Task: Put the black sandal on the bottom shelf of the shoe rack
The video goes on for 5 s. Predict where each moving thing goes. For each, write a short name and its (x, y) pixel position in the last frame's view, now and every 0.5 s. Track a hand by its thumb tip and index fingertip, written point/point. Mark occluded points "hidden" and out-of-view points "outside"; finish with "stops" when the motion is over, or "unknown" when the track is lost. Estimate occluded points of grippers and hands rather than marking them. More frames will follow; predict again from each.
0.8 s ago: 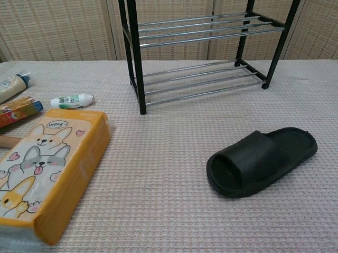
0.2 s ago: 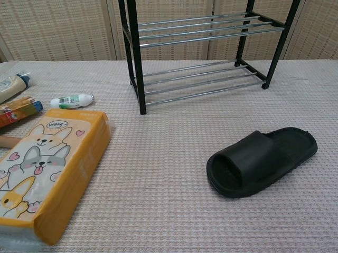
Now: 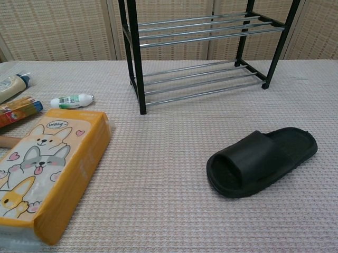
black sandal: (262, 162) (262, 162) (260, 161) (256, 153) (252, 144) (253, 143) (252, 143) (248, 141) (243, 136) (247, 114) (249, 79)
five-fingered robot hand: outside (333, 158)/(302, 80) (279, 171)/(244, 102) (236, 164)/(203, 103) (231, 139)/(207, 79) (271, 153)/(252, 92) (286, 167)/(271, 111) (277, 166)/(265, 115) (271, 158)/(261, 116) (276, 137)/(268, 104) (275, 100)/(271, 70)

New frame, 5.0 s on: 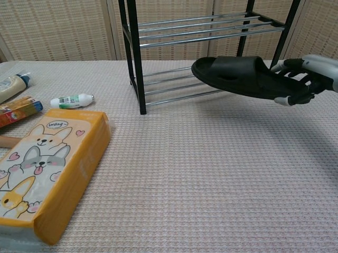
black sandal: (249, 79) (226, 69) (209, 75) (201, 81) (200, 82) (200, 82) (198, 82) (192, 82) (184, 80) stops
five-fingered robot hand: (275, 100)/(271, 70) (246, 86)/(246, 62) (226, 90)/(229, 68) (216, 94)/(223, 60) (221, 97)/(227, 60) (237, 108)/(239, 70) (240, 118)/(239, 78) (230, 123)/(227, 82) (219, 127)/(215, 85) (240, 117)/(234, 71) (333, 114)/(326, 53)

